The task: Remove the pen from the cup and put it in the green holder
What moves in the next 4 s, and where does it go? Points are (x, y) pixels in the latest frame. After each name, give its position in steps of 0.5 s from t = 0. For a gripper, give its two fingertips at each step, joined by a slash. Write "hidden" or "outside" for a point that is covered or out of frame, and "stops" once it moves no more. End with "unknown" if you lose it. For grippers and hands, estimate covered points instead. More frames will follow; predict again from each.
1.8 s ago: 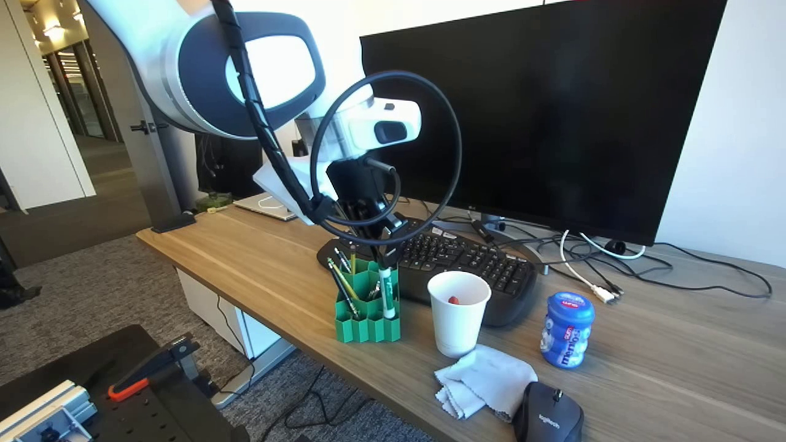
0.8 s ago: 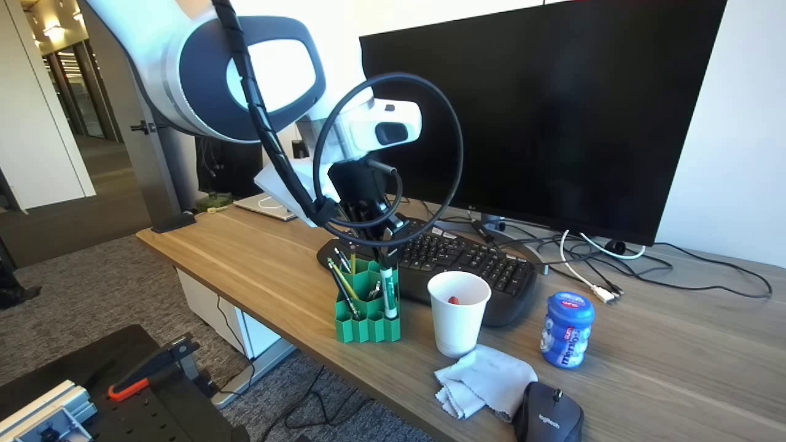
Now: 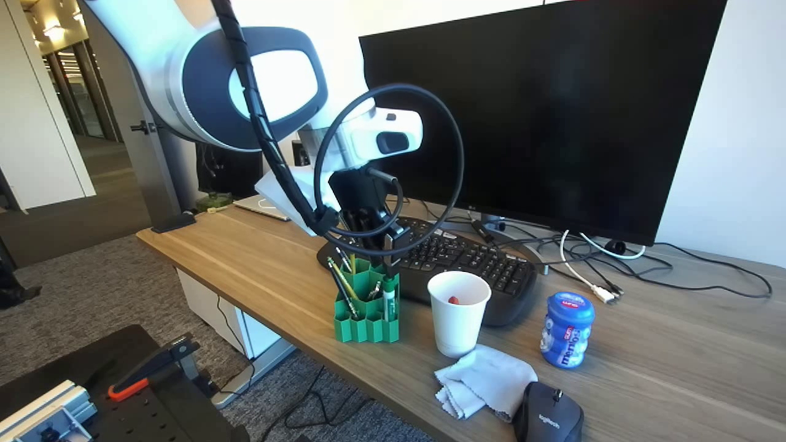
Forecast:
gripper: (392, 273)/(379, 264) (402, 276)/(369, 255) (409, 262)/(372, 240) (426, 243)/(381, 226) (397, 235)/(348, 222) (388, 238)/(332, 225) stops

